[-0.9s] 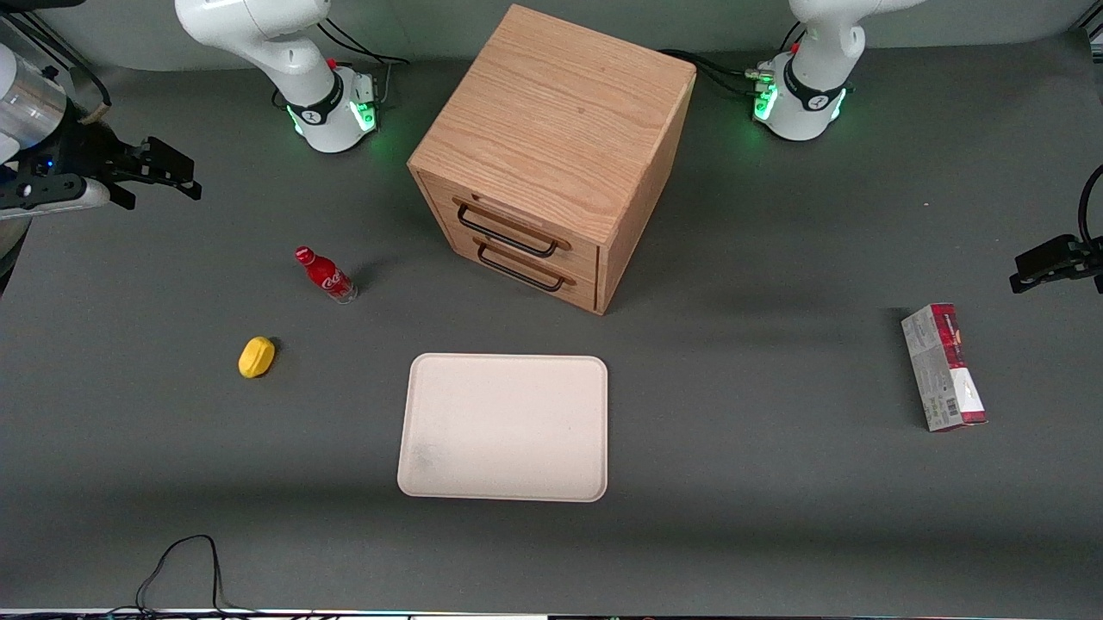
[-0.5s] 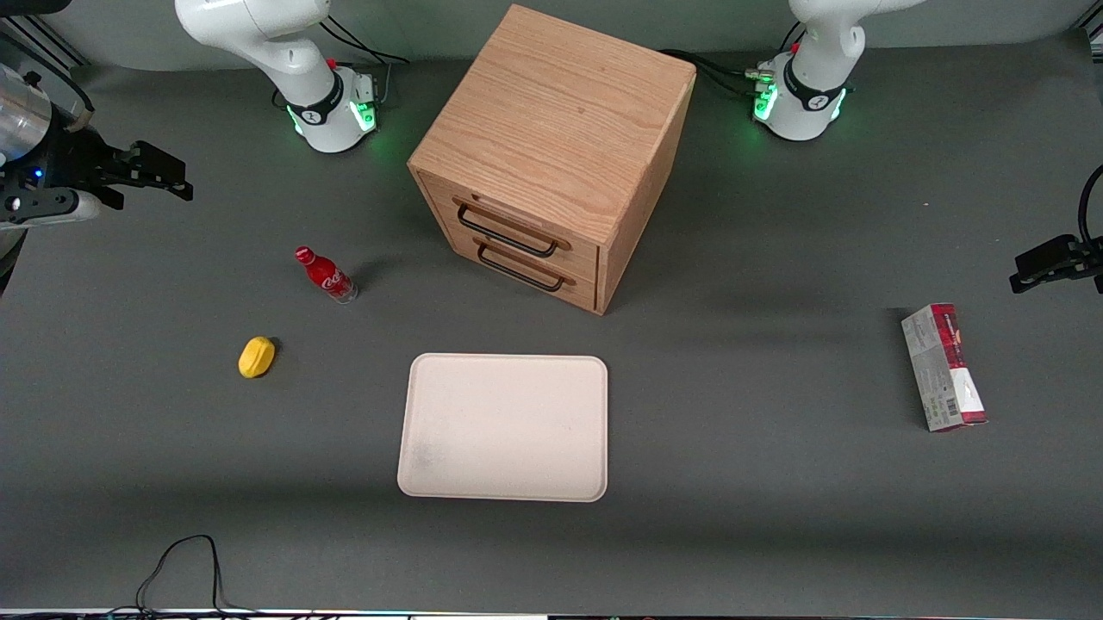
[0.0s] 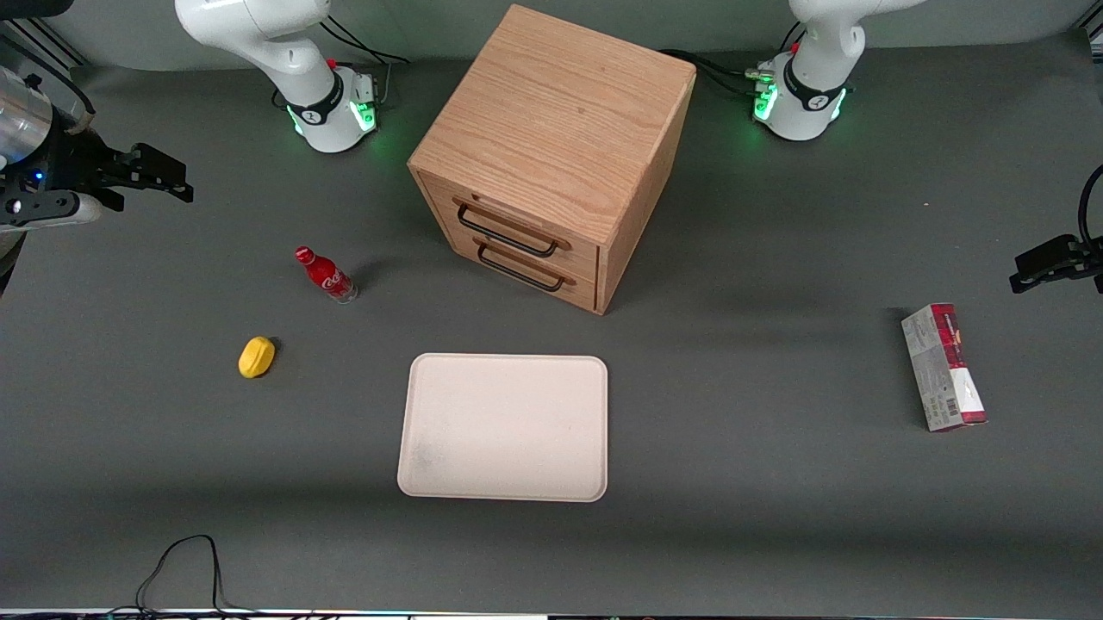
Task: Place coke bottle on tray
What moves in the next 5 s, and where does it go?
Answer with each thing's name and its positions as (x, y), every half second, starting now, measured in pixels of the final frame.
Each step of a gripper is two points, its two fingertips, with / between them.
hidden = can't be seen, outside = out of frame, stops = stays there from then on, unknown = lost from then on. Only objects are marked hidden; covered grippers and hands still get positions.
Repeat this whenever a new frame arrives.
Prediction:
red coke bottle: (327, 276) (327, 276) (327, 276) (327, 276) (327, 276) (327, 276) (327, 276) (327, 276) (332, 277) (316, 277) (304, 297)
gripper: (126, 205)/(189, 197) (151, 203)/(215, 192) (178, 191)/(242, 180) (201, 203)/(261, 192) (263, 246)/(313, 236) (286, 266)/(333, 257) (290, 271)/(336, 263) (299, 270)/(333, 264) (308, 270)/(325, 267) (298, 271)/(315, 268) (229, 267)/(251, 266)

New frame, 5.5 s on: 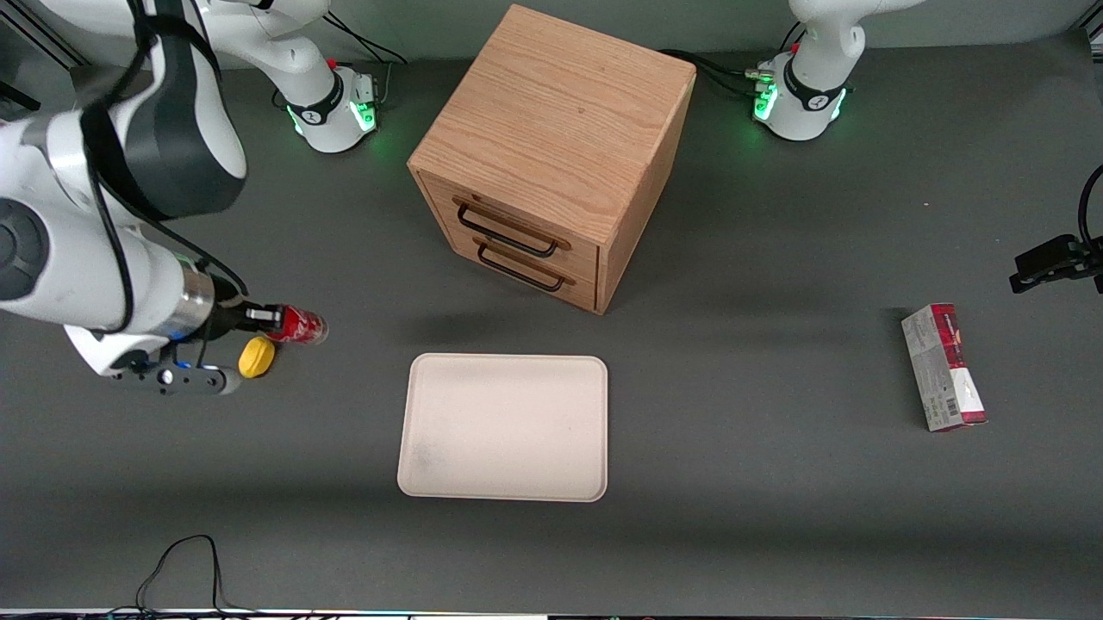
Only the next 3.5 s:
red coke bottle: (293, 324) (374, 401) (411, 440) (417, 449) stops
gripper: (257, 326)/(280, 328) (349, 407)/(369, 411) (385, 444)/(403, 449) (390, 450)/(408, 454) (384, 448)/(419, 456) (373, 444)/(424, 455) (308, 387)/(365, 392) (225, 289)/(283, 285)

